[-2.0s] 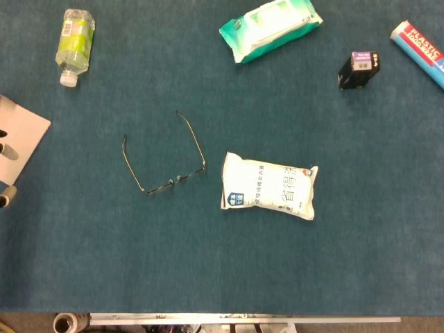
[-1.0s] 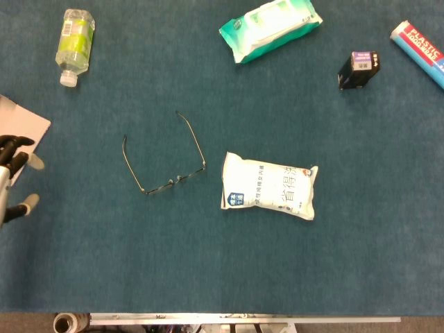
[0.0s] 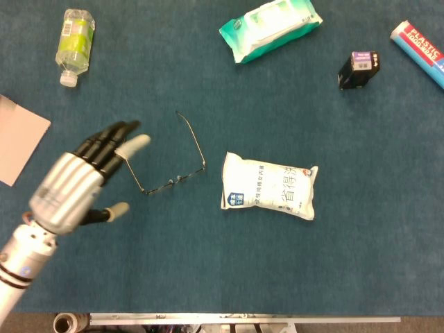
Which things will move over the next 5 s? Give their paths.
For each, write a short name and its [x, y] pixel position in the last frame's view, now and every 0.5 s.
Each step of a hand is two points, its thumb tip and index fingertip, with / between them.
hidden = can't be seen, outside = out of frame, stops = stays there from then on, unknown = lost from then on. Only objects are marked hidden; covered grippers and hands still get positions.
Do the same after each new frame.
wire-rimmed eyeglasses: [166, 160] [166, 160] [166, 160] [166, 160] [166, 160] [166, 160] [166, 160] [165, 153] [166, 149] stops
five-fingered robot hand: [128, 205]/[149, 138] [166, 210]/[194, 157] [164, 200]/[192, 146] [170, 202]/[201, 148] [176, 202]/[206, 146] [172, 194]/[201, 138] [166, 192]/[192, 136] [151, 183]/[177, 127] [137, 183]/[162, 125] [128, 189]/[156, 166] [126, 194]/[155, 166]

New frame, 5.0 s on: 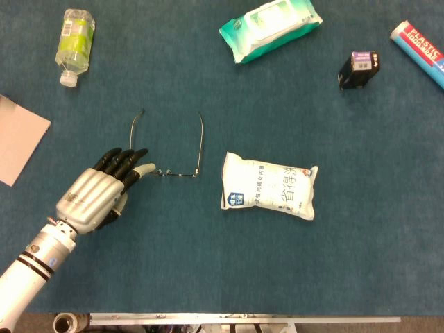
wire-rimmed eyeglasses: [166, 149] [166, 149] [166, 149] [166, 149] [165, 150] [160, 161] [157, 184] stops
five-fingered robot hand: [126, 194]/[155, 166] [131, 198]/[161, 167] [134, 198]/[163, 165] [133, 200]/[162, 170] [131, 205]/[160, 175] [128, 213]/[157, 186] [123, 224]/[152, 195] [111, 226]/[141, 195] [89, 225]/[118, 192] [71, 198]/[96, 165] [68, 163]/[87, 126]

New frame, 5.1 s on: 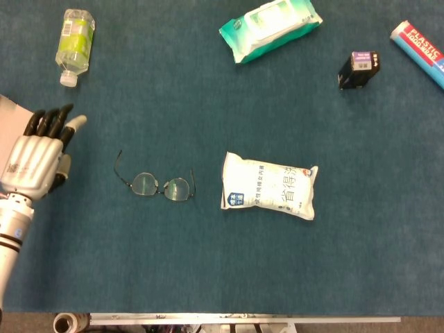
wire-rimmed eyeglasses: [157, 182] [157, 182] [157, 182] [160, 184] [165, 187] [171, 189] [171, 190] [171, 191] [173, 194] stops
five-fingered robot hand: [68, 155]/[85, 118] [88, 160]/[100, 105] [108, 164]/[122, 109] [123, 171]/[141, 118] [137, 177]/[156, 124] [150, 181]/[170, 129] [160, 188]/[181, 137] [170, 194]/[194, 145] [176, 200]/[199, 151] [181, 200]/[206, 153] [181, 197]/[204, 149]

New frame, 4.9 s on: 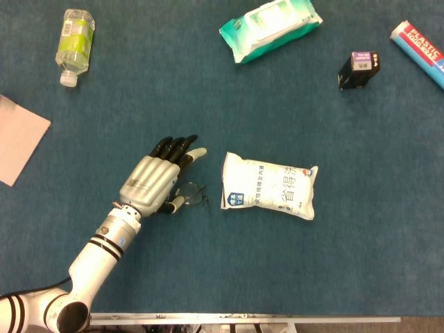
five-fingered robot hand: [183, 198]/[206, 150] [175, 194]/[198, 145] [149, 187]/[167, 134] [157, 194]/[175, 133] [182, 193]/[203, 127] [203, 192]/[228, 125] [216, 187]/[242, 121] [224, 185]/[253, 120] [225, 182]/[253, 117] [222, 179]/[248, 113] [211, 175]/[234, 110]

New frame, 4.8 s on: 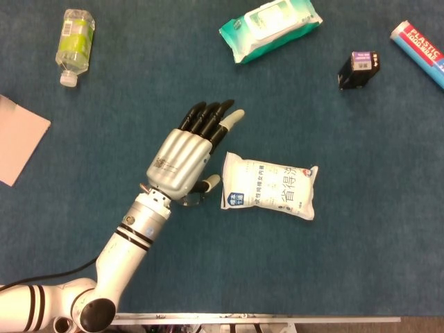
wire-rimmed eyeglasses: [173, 192] [173, 192] [179, 191] [183, 189] stops
five-fingered robot hand: [219, 176]/[243, 112] [199, 172]/[220, 108] [199, 174]/[218, 111] [200, 176]/[218, 113] [197, 178]/[217, 115] [181, 180]/[199, 116] [178, 180]/[194, 117] [180, 183]/[198, 121] [183, 184]/[201, 123] [186, 187]/[205, 127] [185, 187]/[203, 127]

